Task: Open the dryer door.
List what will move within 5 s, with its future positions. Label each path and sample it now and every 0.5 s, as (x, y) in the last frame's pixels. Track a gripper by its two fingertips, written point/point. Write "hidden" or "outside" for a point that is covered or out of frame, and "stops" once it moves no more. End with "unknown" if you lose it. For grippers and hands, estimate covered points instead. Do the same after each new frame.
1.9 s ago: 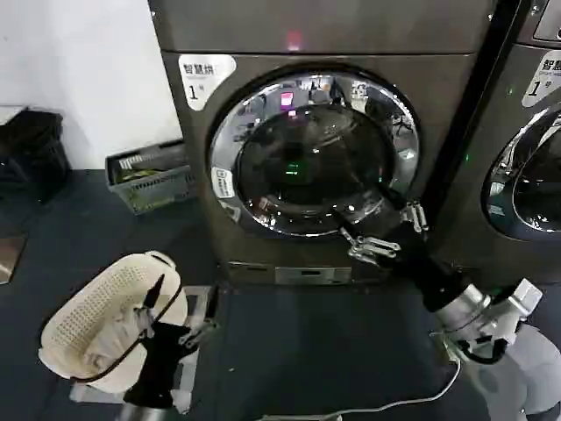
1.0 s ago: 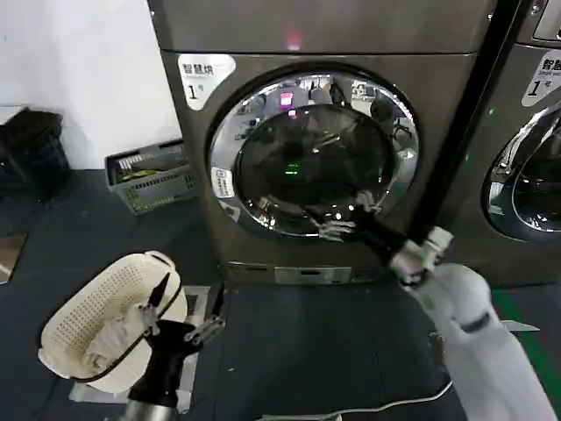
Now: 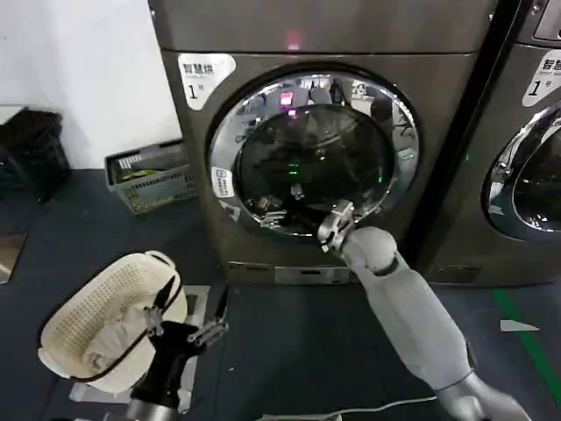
round dryer door with chrome rim: (314, 155) (314, 155) (314, 155) (313, 156) (311, 158) (309, 161) (305, 168) (304, 175) (307, 182) (316, 189) (326, 197)
robot's left gripper: (191, 273)/(233, 282) (191, 274)/(233, 282) (191, 275)/(233, 283) (193, 275)/(235, 283) (194, 275)/(235, 283) (185, 274)/(226, 282) (133, 265)/(177, 268) (86, 247)/(130, 247) (78, 233)/(119, 237) (116, 217)/(150, 226) (142, 200)/(171, 211)
robot's right gripper: (247, 203)/(267, 185) (230, 208)/(250, 190) (221, 208)/(241, 190) (213, 209)/(233, 191) (205, 216)/(225, 197) (199, 226)/(217, 204) (197, 240)/(211, 213) (201, 255)/(212, 224) (217, 271)/(223, 236) (238, 288)/(239, 249) (264, 311)/(258, 269)

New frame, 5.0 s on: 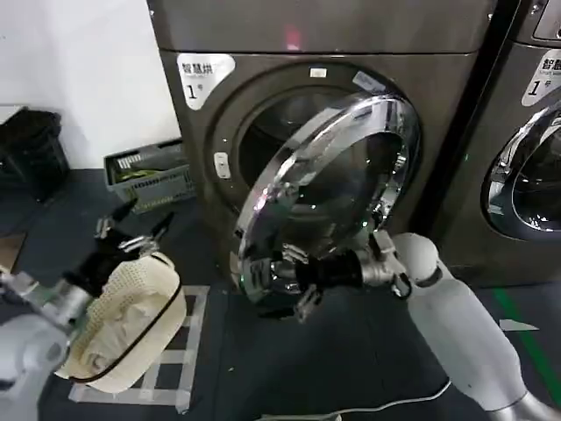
round dryer door with chrome rim: (326, 197) (328, 200) (329, 202) (329, 202) (337, 208) (352, 219) (372, 228) (394, 237) (417, 245) (444, 250) (470, 256)
robot's left gripper: (142, 200)/(171, 211) (173, 192)/(199, 207) (199, 207)/(222, 223) (223, 217)/(244, 237) (249, 237)/(266, 262) (271, 255)/(287, 286) (299, 265)/(313, 299) (343, 287)/(353, 330) (370, 296)/(377, 347) (404, 298)/(410, 351) (459, 298)/(469, 352)
robot's right gripper: (264, 311)/(258, 269) (294, 311)/(287, 270) (343, 297)/(339, 260) (400, 288)/(403, 253) (434, 270)/(446, 240) (473, 254)/(490, 226) (517, 246)/(539, 218) outside outside outside outside

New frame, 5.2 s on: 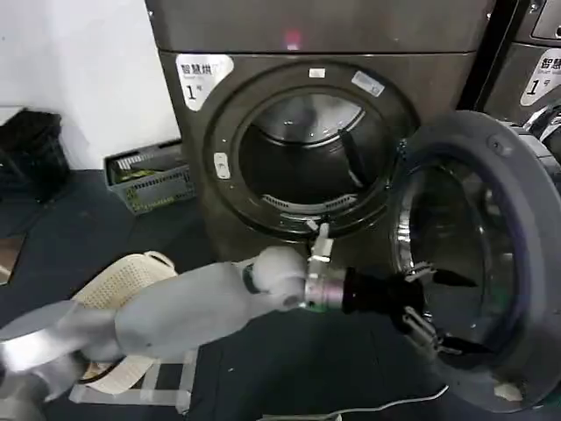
round dryer door with chrome rim: (480, 258) (493, 255) (507, 246) (514, 239) (520, 232) (524, 224) (523, 216) (523, 209) stops
robot's left gripper: (480, 299)/(491, 354) (519, 297)/(534, 353) (559, 276)/outside (544, 251)/outside (543, 233)/outside (503, 212)/(527, 247) (475, 201)/(498, 232) (465, 198)/(487, 228) (491, 202)/(516, 234) (543, 204)/outside (450, 203)/(471, 244)

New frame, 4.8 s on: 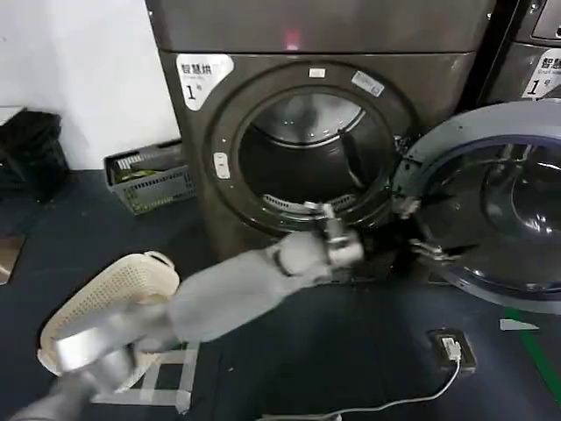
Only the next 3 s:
robot's left gripper: (499, 201)/(524, 244) (393, 214)/(406, 255) (257, 242)/(262, 273) (158, 266)/(162, 295) (99, 290)/(102, 321) (85, 291)/(87, 322) (77, 292)/(76, 324)

